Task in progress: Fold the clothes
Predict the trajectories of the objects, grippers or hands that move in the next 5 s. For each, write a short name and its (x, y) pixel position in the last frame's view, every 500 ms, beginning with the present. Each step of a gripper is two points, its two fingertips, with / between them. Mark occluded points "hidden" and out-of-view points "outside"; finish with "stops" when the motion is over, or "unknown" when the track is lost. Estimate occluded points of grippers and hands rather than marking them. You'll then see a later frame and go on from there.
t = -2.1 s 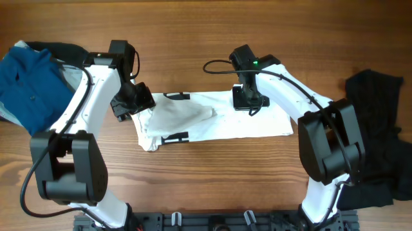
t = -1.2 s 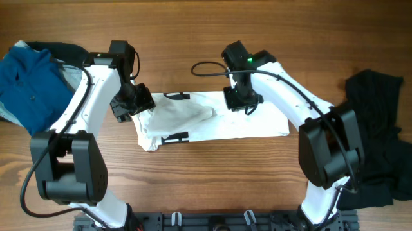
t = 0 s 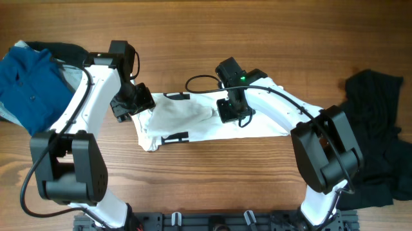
robot's left gripper: (132, 119)/(150, 111) (132, 119)/(150, 111) (132, 119)/(150, 111) (132, 119)/(150, 111) (127, 121)/(150, 111) (136, 134)/(160, 124) (134, 141)/(157, 132) (136, 151)/(147, 147) (142, 144)/(144, 143) (111, 143)/(111, 143) (135, 148)/(142, 146)
robot's right gripper: (229, 117)/(229, 117) (225, 121)/(234, 119) (229, 120)/(229, 120) (237, 130)/(237, 130) (226, 124)/(236, 122) (232, 115)/(243, 113) (234, 118)/(239, 118) stops

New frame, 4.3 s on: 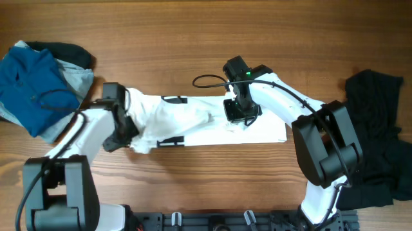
white T-shirt with black lettering: (206, 121) (204, 121) (205, 121) (205, 120) (203, 120) (201, 120) (197, 120) (195, 120) (195, 121) (195, 121) (189, 123)
robot's left gripper: (125, 142)/(125, 142) (130, 148)/(135, 146) (134, 149)/(144, 146) (142, 148)/(142, 148) (107, 138)/(107, 138) (120, 149)/(132, 141) (116, 147)/(116, 147) (97, 149)/(100, 147) (111, 124)/(137, 112) (126, 125)/(134, 122) (118, 124)/(119, 124)
robot's right gripper: (234, 120)/(238, 120) (234, 120)/(238, 120) (234, 120)/(238, 120) (234, 121)/(239, 120) (235, 121)/(239, 121) (235, 122)/(239, 121) (235, 122)/(239, 121) (233, 122)/(239, 121) (223, 110)/(245, 107) (225, 111)/(246, 107) (258, 108)/(270, 108)

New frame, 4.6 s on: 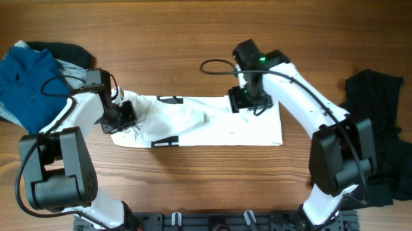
white T-shirt with black lettering: (195, 121) (187, 123) (180, 126) (189, 129) (198, 132) (202, 132) (205, 132) (209, 132) (213, 133) stops
robot's left gripper: (132, 125)/(133, 124) (111, 114)/(111, 114) (118, 115)/(119, 115) (183, 108)/(183, 108) (196, 114)/(197, 114) (229, 124)/(230, 124) (160, 93)/(193, 88) (152, 112)/(180, 102) (164, 128)/(190, 121) stops
robot's right gripper: (233, 110)/(254, 107) (251, 117)/(262, 117) (236, 122)/(246, 121) (222, 126)/(233, 124) (237, 118)/(250, 117) (249, 113)/(263, 115) (242, 100)/(257, 101) (220, 136)/(228, 132) (259, 144)/(266, 143) (237, 127)/(249, 123) (228, 144)/(238, 140)

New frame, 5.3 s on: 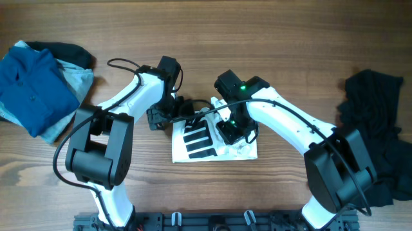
robot's left gripper: (164, 128)/(191, 120) (164, 128)/(191, 120) (159, 126)/(187, 118) (153, 117)/(182, 108) stops
robot's right gripper: (226, 142)/(230, 140) (253, 141)/(253, 141) (247, 113)/(252, 113) (220, 124)/(221, 124) (247, 125)/(247, 125) (217, 111)/(223, 110) (215, 114)/(220, 114) (215, 119)/(220, 118) (214, 118)/(218, 118) (232, 117)/(232, 117) (244, 129)/(245, 129)

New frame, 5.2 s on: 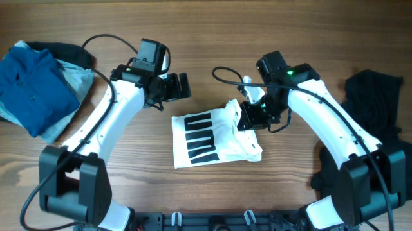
white T-shirt with black lettering: (215, 137) (220, 136) (226, 132) (227, 132) (206, 114) (157, 93) (43, 77) (33, 86) (32, 86) (31, 85) (29, 84)
robot's left gripper: (159, 97)/(188, 90) (160, 126)/(189, 122) (167, 147)/(194, 136) (190, 97)/(211, 93) (230, 122)/(231, 122) (140, 61)/(140, 61) (21, 60)/(22, 59) outside/(3, 73) outside (8, 87)/(20, 67) (71, 48)/(94, 34)
robot's right gripper: (239, 129)/(239, 129) (250, 141)/(250, 141) (256, 94)/(258, 94) (256, 99)/(265, 99) (257, 101)/(264, 101) (274, 93)/(279, 93) (274, 94)/(279, 94) (274, 95)/(280, 95) (274, 95)/(280, 95) (275, 98)/(280, 99) (261, 90)/(291, 93)

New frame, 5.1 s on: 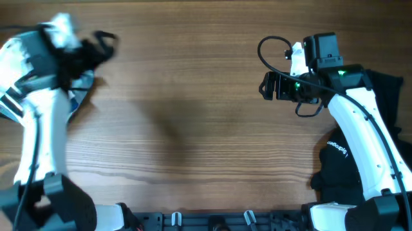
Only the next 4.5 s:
robot's left gripper: (97, 53)/(120, 41) (123, 136)/(154, 125) (95, 131)/(131, 122) (91, 151)/(128, 144) (94, 161)/(130, 154) (94, 161)/(130, 154) (94, 162)/(130, 154) (94, 162)/(130, 154) (104, 143)/(135, 136) (105, 122)/(140, 123)
robot's right gripper: (261, 88)/(291, 91) (264, 91)/(295, 95) (293, 105)/(330, 106) (297, 120)/(335, 123) (310, 133)/(348, 136) (291, 119)/(327, 115) (283, 121)/(317, 115) stops

